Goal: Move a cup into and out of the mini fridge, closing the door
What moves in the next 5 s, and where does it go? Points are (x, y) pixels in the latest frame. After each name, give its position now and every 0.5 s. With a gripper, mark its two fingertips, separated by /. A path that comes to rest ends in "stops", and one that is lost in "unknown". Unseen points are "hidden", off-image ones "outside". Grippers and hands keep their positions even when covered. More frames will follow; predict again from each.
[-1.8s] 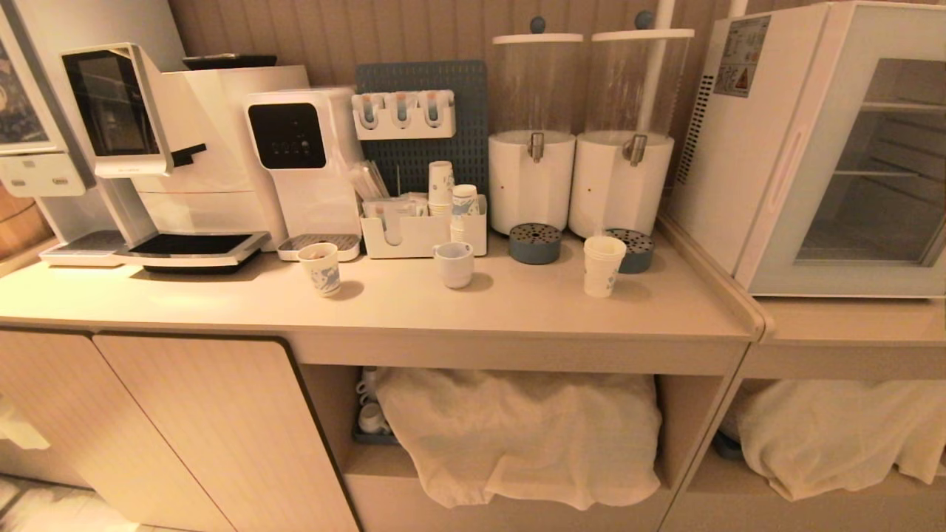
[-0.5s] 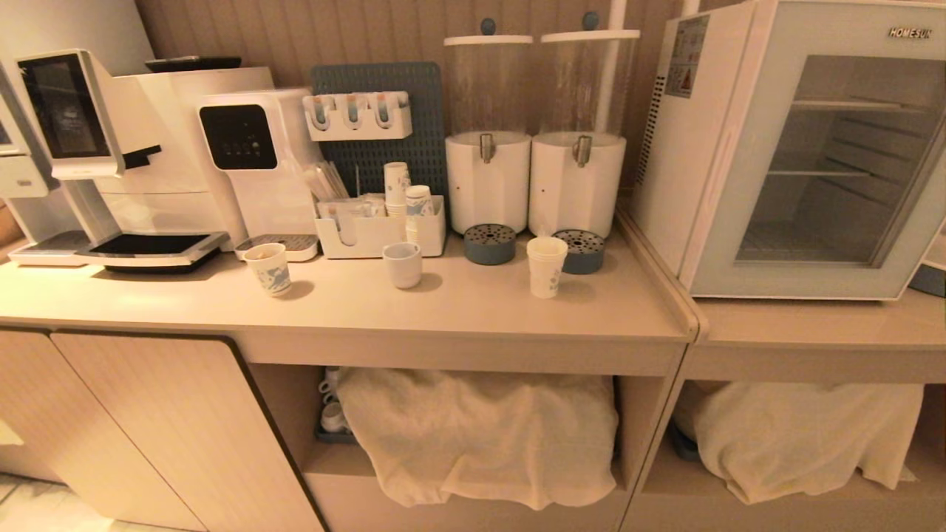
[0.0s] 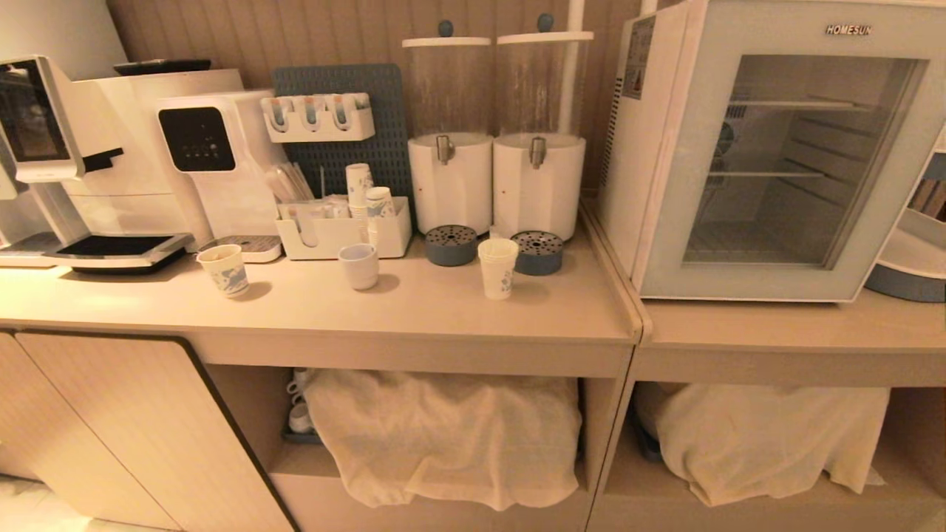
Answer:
mini fridge glass door: (783, 155) (731, 152) (677, 152) (623, 151) (577, 151) (580, 152) (582, 156) (579, 171) (571, 174) stops

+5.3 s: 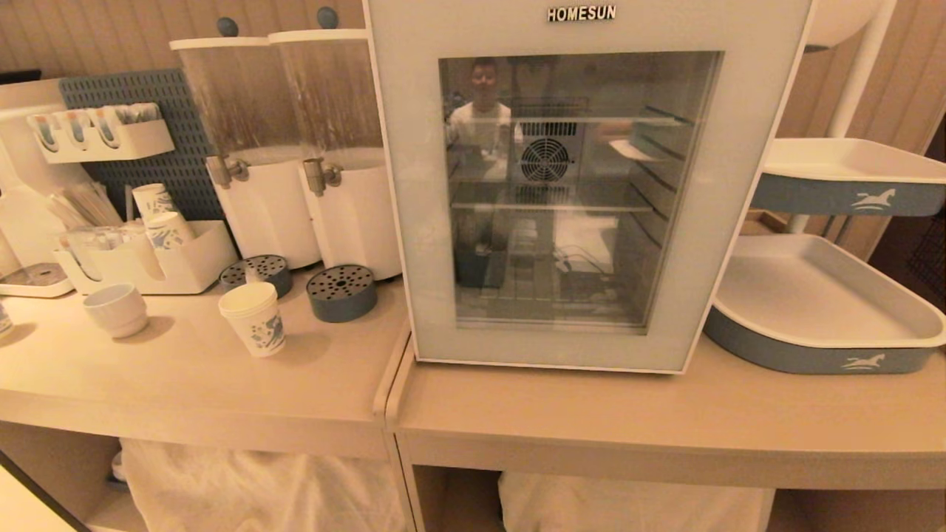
robot's left gripper: outside outside (78, 291)/(79, 291) (145, 289)/(145, 290) (222, 289)/(219, 297) (263, 250)/(250, 286) (330, 235)/(319, 280) (352, 217)/(349, 264) (380, 218)/(372, 267) (393, 226)/(382, 278) (380, 222)/(372, 274)

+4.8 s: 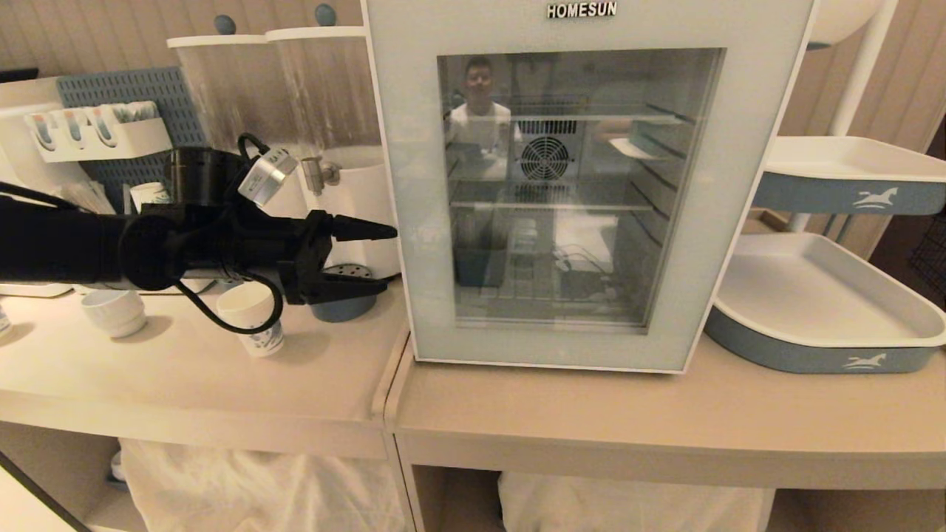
mini fridge glass door: (571, 174) (571, 174) (571, 174) (571, 174) (570, 177) (573, 184) (581, 194) (596, 211) (634, 231) (724, 244) (717, 243)
robot's left gripper: (391, 227)/(382, 279) (375, 220)/(369, 269) (399, 226)/(394, 275) (407, 231)/(404, 279) (400, 241)/(384, 287) (397, 245)/(374, 299) (418, 273)/(376, 348) (458, 343)/(384, 508) (541, 459)/outside outside outside

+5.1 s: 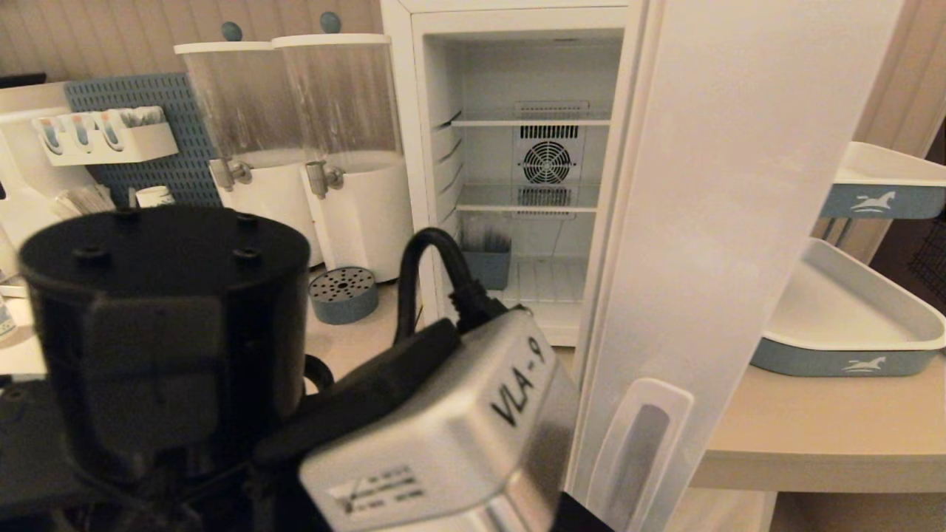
mini fridge glass door: (715, 242) (700, 242) (710, 244) (764, 247) (803, 265) (822, 283) stops
robot's left gripper: outside outside (538, 425)/outside (566, 385)/outside (646, 430)/outside (766, 522)/outside (563, 385)/outside (199, 269)/(171, 331) outside outside outside

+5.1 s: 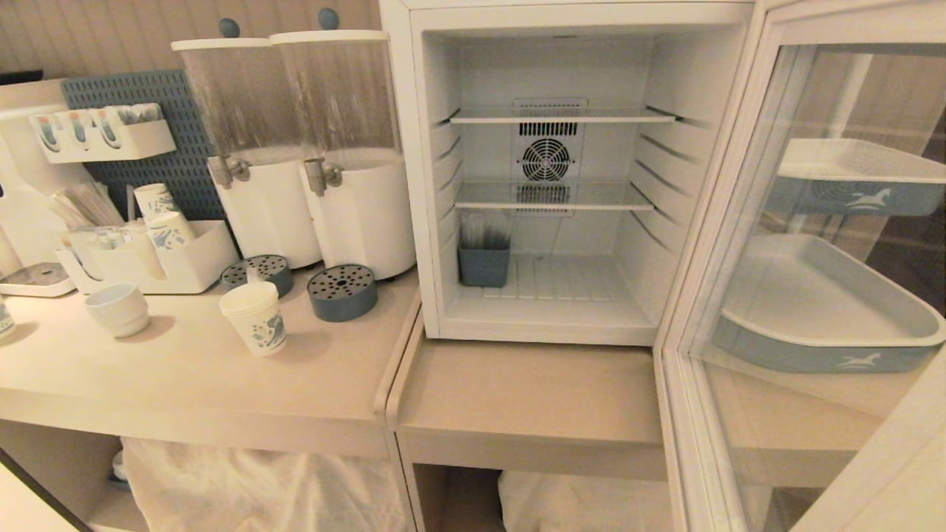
mini fridge glass door: (825, 281) (825, 281) (825, 281) (818, 276) (781, 251) (717, 223) (766, 222) (824, 222) (863, 225) (888, 225) (910, 232)

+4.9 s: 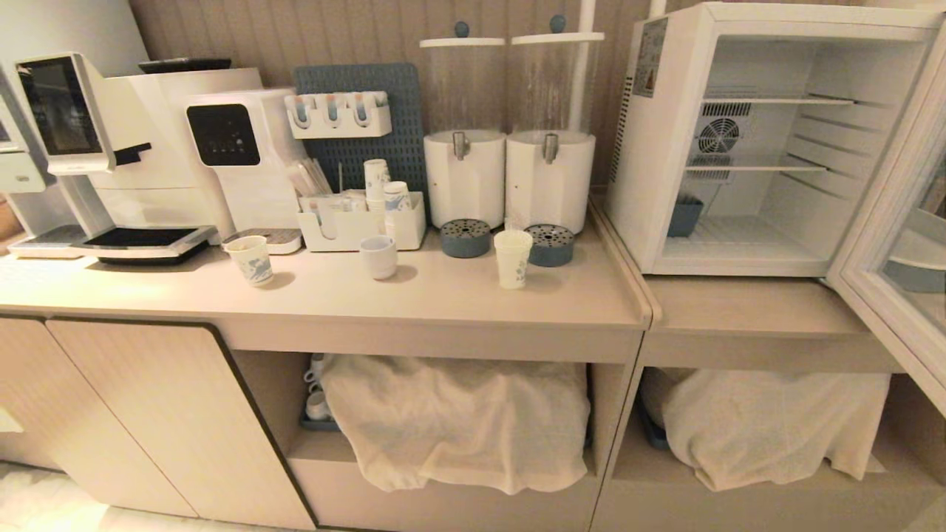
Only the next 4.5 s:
mini fridge glass door: (908, 229) (923, 250) (927, 259) hidden hidden hidden hidden hidden hidden hidden
robot's right gripper: outside outside outside outside outside outside outside (808, 289)/(809, 289) (700, 331)/(728, 319) (634, 329)/(682, 309)

